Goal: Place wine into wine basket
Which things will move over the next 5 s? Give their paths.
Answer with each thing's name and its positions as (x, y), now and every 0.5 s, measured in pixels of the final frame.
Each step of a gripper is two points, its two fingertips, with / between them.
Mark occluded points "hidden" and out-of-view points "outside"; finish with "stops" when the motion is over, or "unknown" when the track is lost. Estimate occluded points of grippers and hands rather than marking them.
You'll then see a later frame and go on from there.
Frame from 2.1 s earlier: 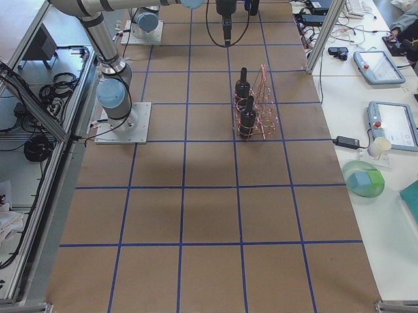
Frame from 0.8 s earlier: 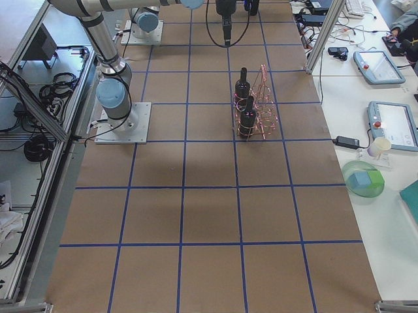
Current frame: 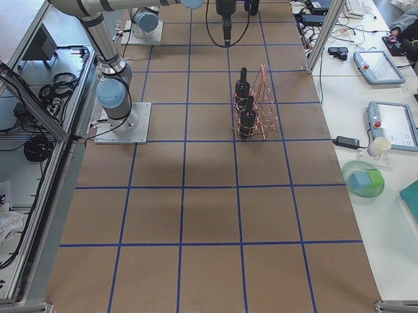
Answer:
dark wine bottle: (253, 3) (253, 2) (253, 2) (253, 3) (250, 7) (245, 14) (239, 21) (232, 29) (225, 36) (225, 38) (225, 39)
robot's left gripper: outside outside outside outside outside outside (242, 2)/(242, 4) (233, 14)/(234, 17) (230, 19)/(231, 22) (229, 23)/(230, 25) (230, 24)/(230, 26)

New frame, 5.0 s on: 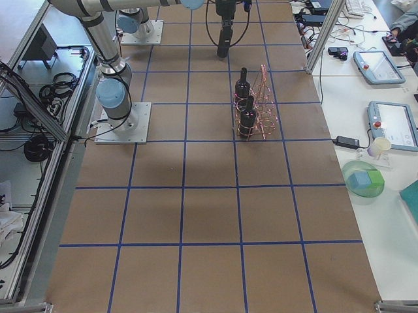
robot's left gripper: (230, 23)/(230, 26) (230, 24)/(231, 27) (231, 25)/(231, 28) (230, 26)/(230, 29) (230, 26)/(230, 30) (229, 17)/(230, 25) outside/(236, 3) outside outside outside outside
robot's right gripper: (227, 34)/(227, 46) (227, 34)/(227, 46) (227, 34)/(227, 46) (227, 34)/(227, 46) (227, 34)/(227, 46) (227, 34)/(227, 46) (227, 34)/(227, 46) (226, 34)/(228, 47) (227, 28)/(229, 41) (231, 19)/(230, 31) (227, 15)/(225, 25)

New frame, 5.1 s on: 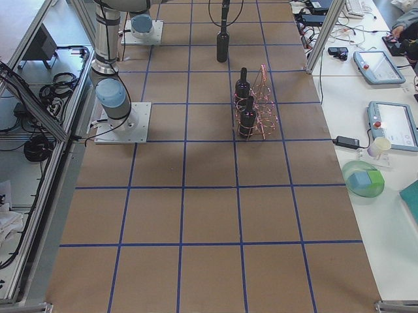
dark wine bottle: (223, 44) (223, 44) (223, 44) (223, 44) (222, 43) (222, 43) (224, 52) (226, 61) (228, 70) (236, 76) (244, 82)
robot's right gripper: (226, 15)/(224, 25) (225, 21)/(224, 31) (226, 26)/(225, 34) (224, 28)/(224, 34) (225, 29)/(225, 34) (225, 28)/(225, 32) (230, 21)/(229, 24) (231, 28)/(232, 33) (234, 51)/(235, 56) (244, 55)/(245, 60) (253, 61)/(255, 66)

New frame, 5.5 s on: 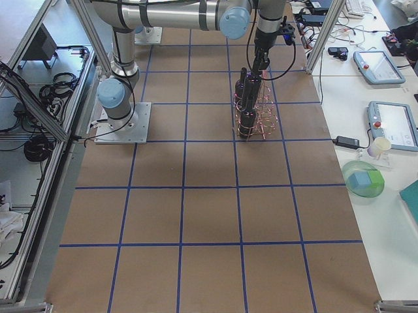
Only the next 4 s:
dark wine bottle: (251, 87) (251, 93) (250, 98) (249, 103) stops
robot's right gripper: (257, 69)/(259, 74) (257, 72)/(258, 77) (255, 77)/(257, 82) (255, 87)/(257, 92) (257, 87)/(259, 93) (251, 66)/(255, 79) (234, 46)/(235, 61) (228, 37)/(226, 49) (229, 35)/(231, 47)

